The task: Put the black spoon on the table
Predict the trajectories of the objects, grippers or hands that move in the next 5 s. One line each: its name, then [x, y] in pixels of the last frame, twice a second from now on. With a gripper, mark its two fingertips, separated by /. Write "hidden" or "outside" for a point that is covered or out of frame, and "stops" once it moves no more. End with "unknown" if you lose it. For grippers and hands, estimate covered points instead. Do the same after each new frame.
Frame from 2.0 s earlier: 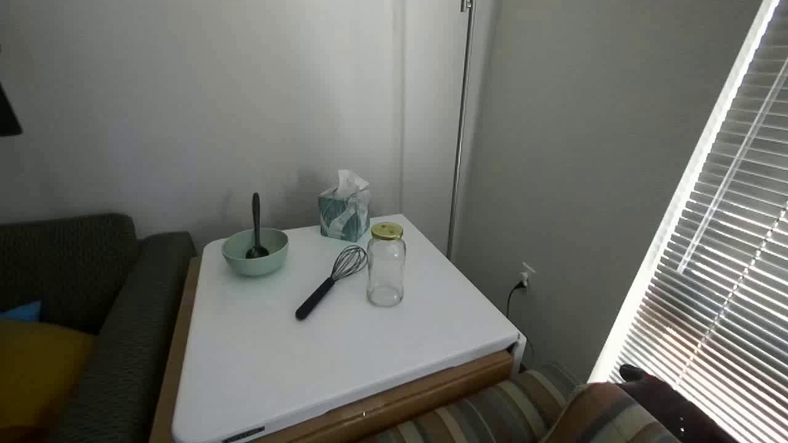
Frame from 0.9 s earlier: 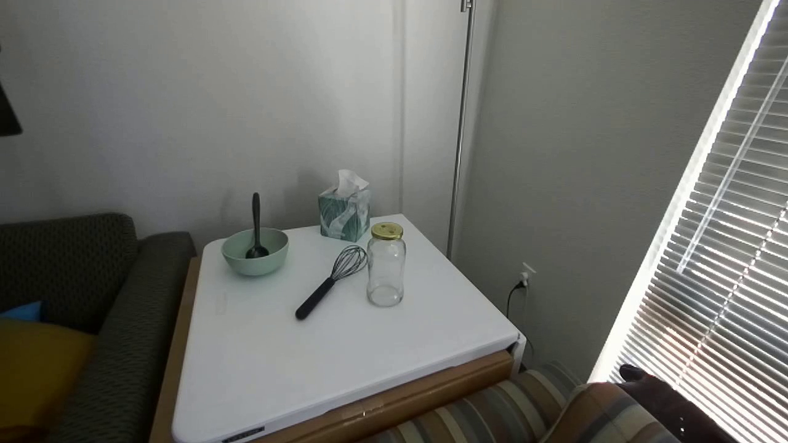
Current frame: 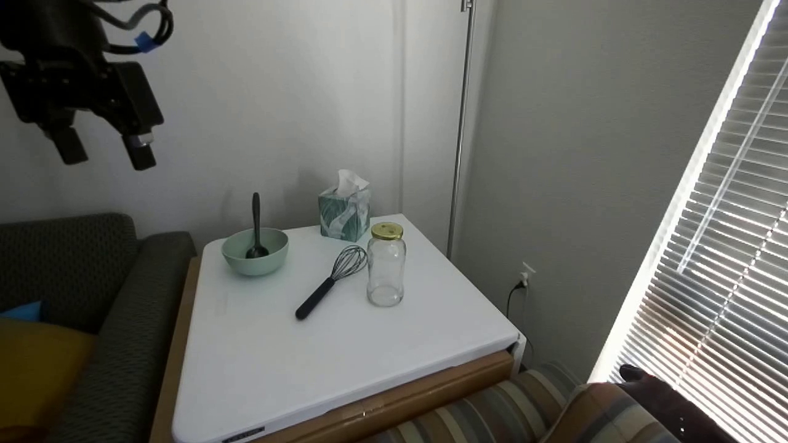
gripper: [148, 163]/[84, 160] [173, 160]/[110, 157] [171, 163]/[112, 157] [224, 162]/[168, 153] [258, 172]/[210, 168] [272, 184]/[230, 181] [273, 186]/[233, 183] [273, 195]/[235, 192] [268, 204]/[232, 201] [267, 210]/[231, 207] [265, 210]/[230, 208]

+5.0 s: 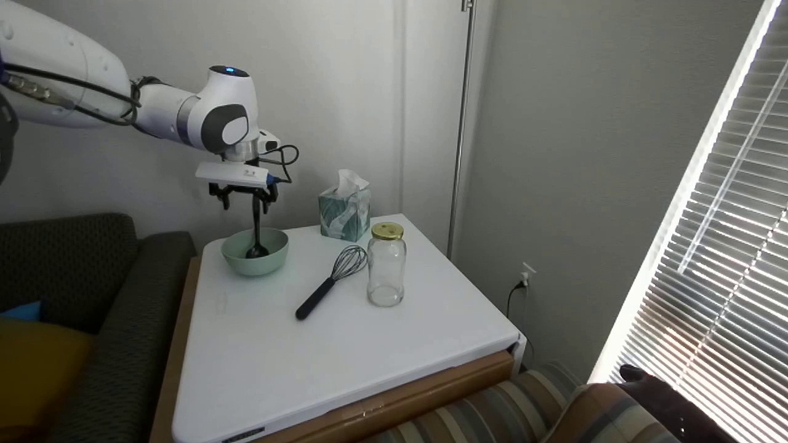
black spoon: [256, 233] [256, 233] [256, 233] [256, 233] [256, 233] [255, 234] [253, 234] [259, 219] [271, 188] [292, 174] [307, 191]
gripper: [265, 210]/[230, 208] [264, 212]/[236, 210] [264, 211]/[241, 209] [273, 210]/[241, 208] [276, 213]/[245, 211] [270, 215]/[253, 214] [267, 212]/[260, 211] [274, 189]/[267, 189] [284, 156]/[277, 155] [304, 144]/[297, 143] [334, 161]/[326, 160]

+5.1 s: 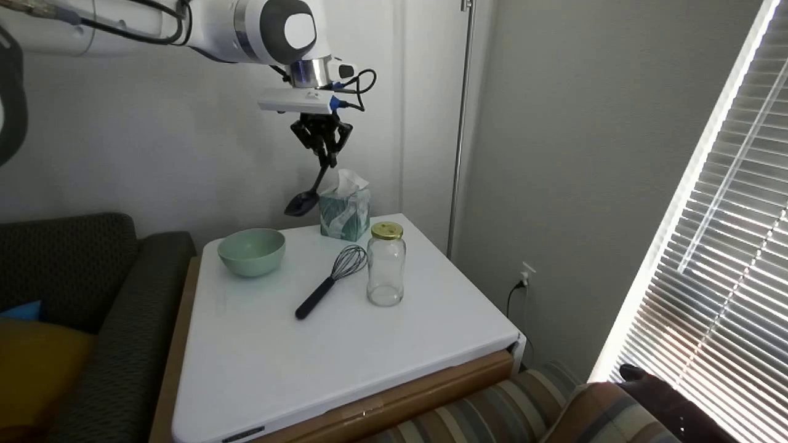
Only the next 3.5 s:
black spoon: [309, 193] [308, 223] [306, 254] [299, 276] [287, 294] stops
gripper: [334, 165]/[326, 164] [334, 188]/[326, 187] [338, 222]/[331, 221] [335, 258]/[329, 256] [319, 271]/[313, 270] [313, 279]/[305, 277] [325, 269]/[300, 262] [334, 220]/[302, 213]

